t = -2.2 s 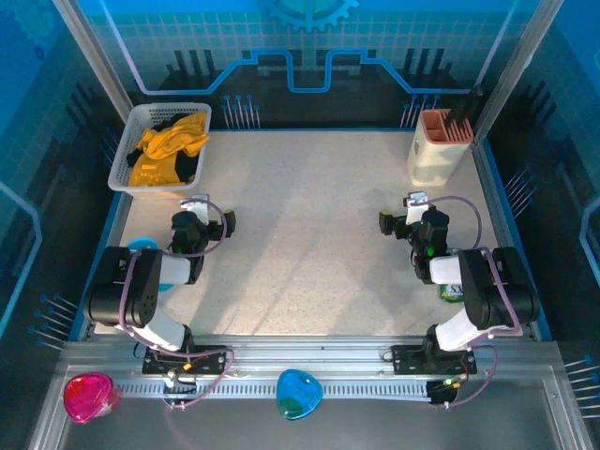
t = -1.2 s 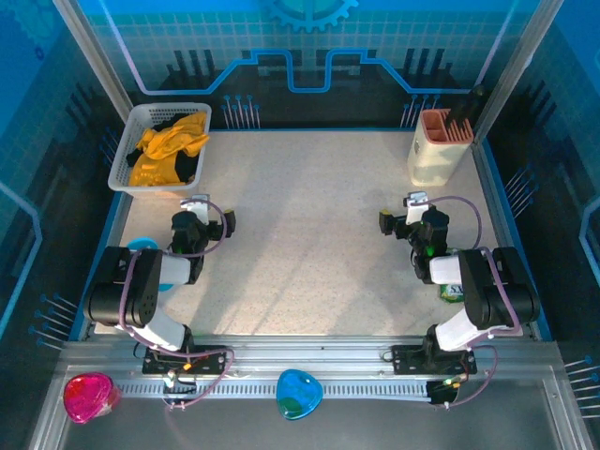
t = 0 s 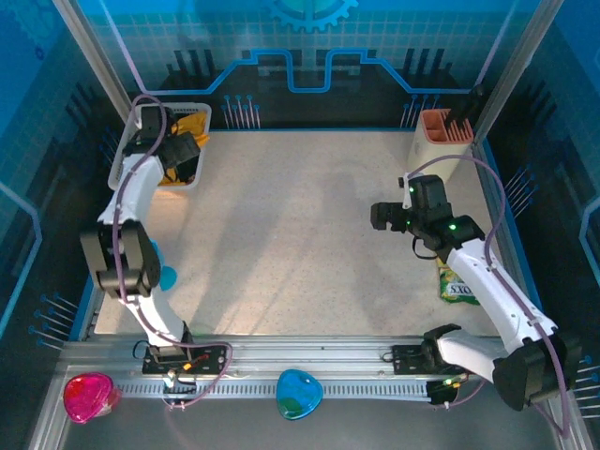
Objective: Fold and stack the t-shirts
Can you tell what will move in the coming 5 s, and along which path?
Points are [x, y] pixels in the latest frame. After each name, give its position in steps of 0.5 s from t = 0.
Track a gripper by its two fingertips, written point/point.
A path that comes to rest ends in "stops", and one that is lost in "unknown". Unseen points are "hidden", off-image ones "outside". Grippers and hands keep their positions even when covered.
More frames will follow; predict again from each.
orange t-shirt: [169, 150] [169, 150] [170, 149] [172, 148] [173, 147] [211, 151] [289, 167] [325, 247] [327, 246] [329, 245] [334, 242]
robot's left gripper: [162, 160]/[188, 147] [169, 162]/[186, 148] [175, 151]/[185, 139] [175, 139]/[184, 127] [180, 127]/[181, 127] [192, 104]/[192, 103] [282, 135]/[283, 135] [331, 234]/[356, 239] [291, 217]/[325, 221] [276, 244]/[307, 244] [291, 234]/[292, 234]
robot's right gripper: [378, 211]/[413, 211] [373, 216]/[406, 214] [378, 219]/[410, 219] [380, 222]/[411, 222] [385, 225]/[417, 224] [388, 226]/[419, 225] [388, 230]/[418, 228] [385, 239]/[414, 238] [359, 259]/[381, 258] [356, 249]/[364, 247] [384, 219]/[384, 219]

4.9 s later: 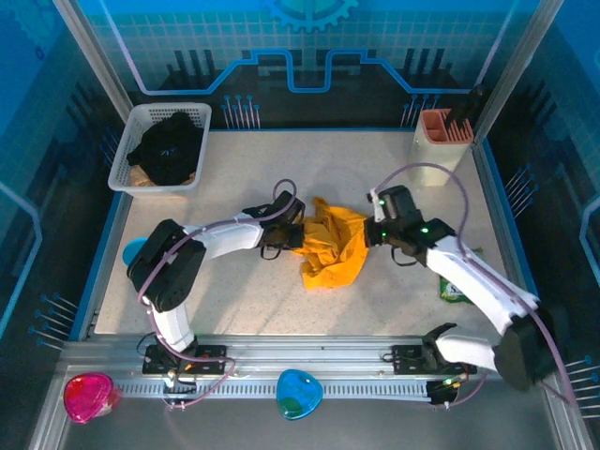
orange t-shirt: [331, 244] [345, 233] [342, 259] [340, 260] [339, 258] [340, 257] [343, 257] [349, 257] [356, 258] stops
robot's left gripper: [294, 241]/[295, 241] [276, 205]/[277, 205] [230, 247]/[265, 250] [226, 243]/[260, 243] [234, 265]/[260, 262] [245, 246]/[256, 244] [229, 245]/[262, 247] [250, 263]/[265, 266] [262, 246]/[278, 250] [265, 244]/[282, 249] [275, 247]/[277, 247]
robot's right gripper: [369, 226]/[369, 226] [408, 267]/[408, 267] [394, 269]/[416, 275] [347, 214]/[366, 209] [327, 233]/[335, 228] [355, 204]/[355, 204] [401, 216]/[402, 216] [417, 215]/[418, 215] stops

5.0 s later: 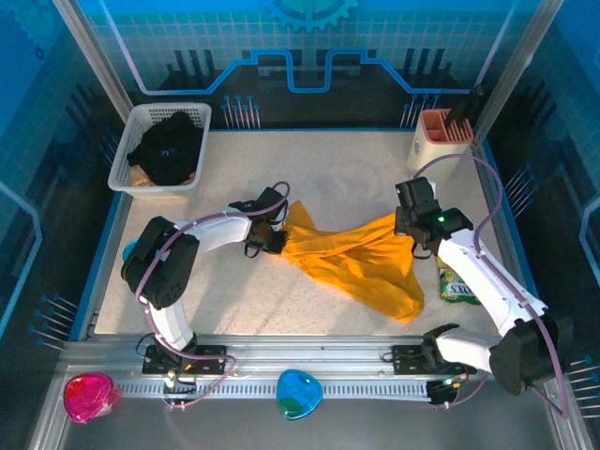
orange t-shirt: [357, 258] [346, 240] [336, 223] [343, 228] [343, 224] [343, 224] [343, 224] [344, 224] [352, 221] [360, 219] [363, 219]
robot's left gripper: [275, 247]/[277, 247] [262, 217]/[262, 217] [266, 116]/[266, 116] [253, 149]/[273, 156] [216, 138]/[252, 140] [220, 234]/[249, 232] [231, 220]/[259, 216] [250, 216]/[250, 216] [248, 170]/[266, 171] [245, 194]/[272, 197] [216, 210]/[245, 207]
robot's right gripper: [414, 218]/[414, 218] [417, 216]/[417, 216] [411, 188]/[411, 188] [391, 174]/[392, 175] [370, 171]/[398, 171] [317, 242]/[338, 234] [299, 266]/[315, 256] [311, 261]/[311, 261] [343, 223]/[344, 223] [362, 212]/[363, 212] [308, 218]/[326, 199]

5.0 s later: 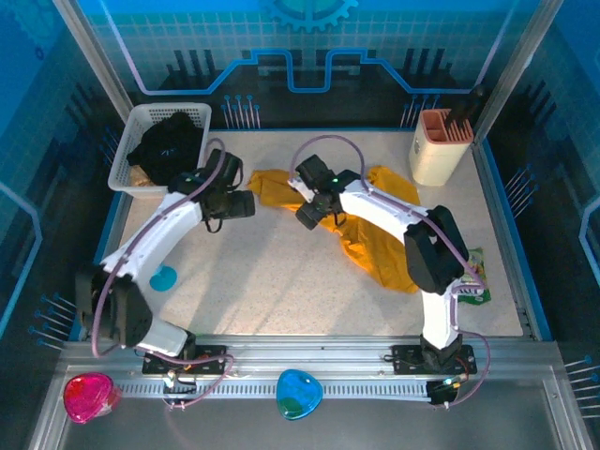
robot's left gripper: [217, 211]/[246, 208] [211, 219]/[240, 214] [212, 219]/[241, 214] [214, 220]/[243, 215] [216, 221]/[244, 216] [215, 223]/[243, 218] [213, 224]/[242, 219] [213, 226]/[241, 221] [213, 227]/[241, 223] [227, 228]/[254, 223] [278, 190]/[290, 188]
robot's right gripper: [308, 218]/[327, 199] [283, 209]/[292, 192] [286, 201]/[287, 199] [290, 186]/[293, 184] [284, 194]/[298, 186] [271, 212]/[281, 196] [270, 206]/[279, 192] [271, 202]/[277, 193] [278, 184]/[279, 184] [296, 171]/[299, 170] [314, 185]/[322, 182]

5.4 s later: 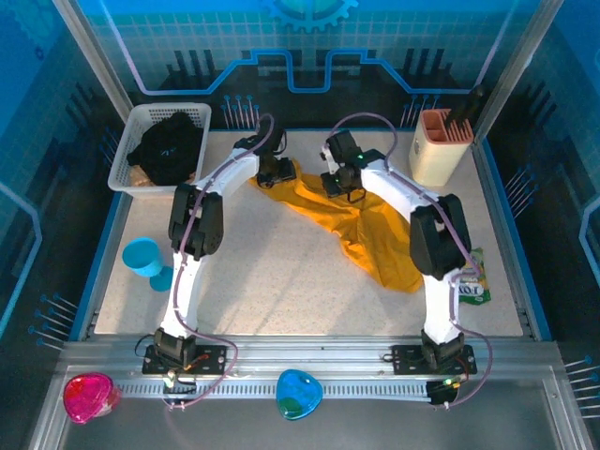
orange t-shirt: [363, 219] [363, 219] [363, 219] [363, 219] [363, 219] [351, 224] [342, 227] [341, 226] [333, 218] stops
robot's left gripper: [279, 181]/[290, 178] [280, 176]/[288, 174] [284, 174]/[290, 172] [288, 174]/[288, 173] [275, 167]/[275, 167] [239, 228]/[239, 228] [228, 229]/[228, 229] [227, 216]/[227, 216] [225, 210]/[226, 210] [221, 201]/[221, 201] [220, 200]/[220, 200]
robot's right gripper: [330, 189]/[333, 188] [349, 216]/[350, 215] [352, 218]/[353, 218] [354, 217]/[354, 217] [370, 224]/[371, 224] [385, 246]/[388, 246] [363, 282]/[374, 280] [370, 275]/[370, 274] [366, 194]/[366, 194] [363, 211]/[383, 201] [352, 223]/[370, 221]

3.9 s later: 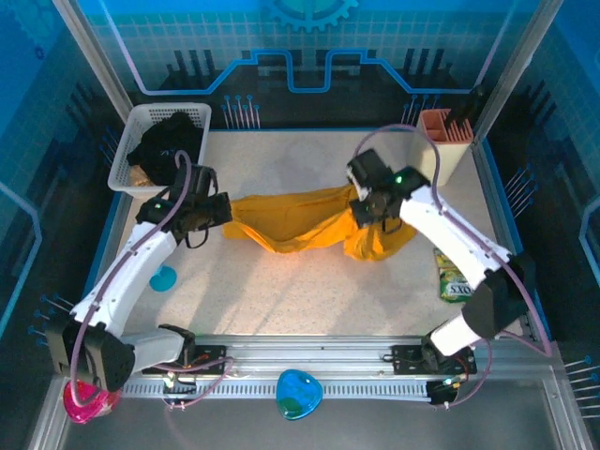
orange t-shirt: [333, 218] [331, 217] [329, 216] [327, 215] [327, 214] [327, 214] [327, 214] [327, 214] [327, 213] [327, 228] [326, 247]
robot's left gripper: [224, 211]/[224, 211] [223, 202]/[223, 202] [220, 200]/[221, 200] [219, 199]/[220, 199] [219, 201]/[219, 200] [218, 200]/[219, 200] [219, 201]/[219, 201] [219, 201]/[219, 201] [218, 201]/[219, 201] [211, 206]/[211, 205] [203, 262]/[203, 261]
robot's right gripper: [366, 214]/[367, 214] [363, 201]/[376, 194] [357, 225]/[378, 221] [353, 219]/[363, 218] [378, 217]/[378, 217] [407, 190]/[419, 186] [369, 226]/[390, 220] [368, 220]/[379, 215] [382, 209]/[382, 209] [376, 224]/[377, 223] [337, 318]/[337, 318]

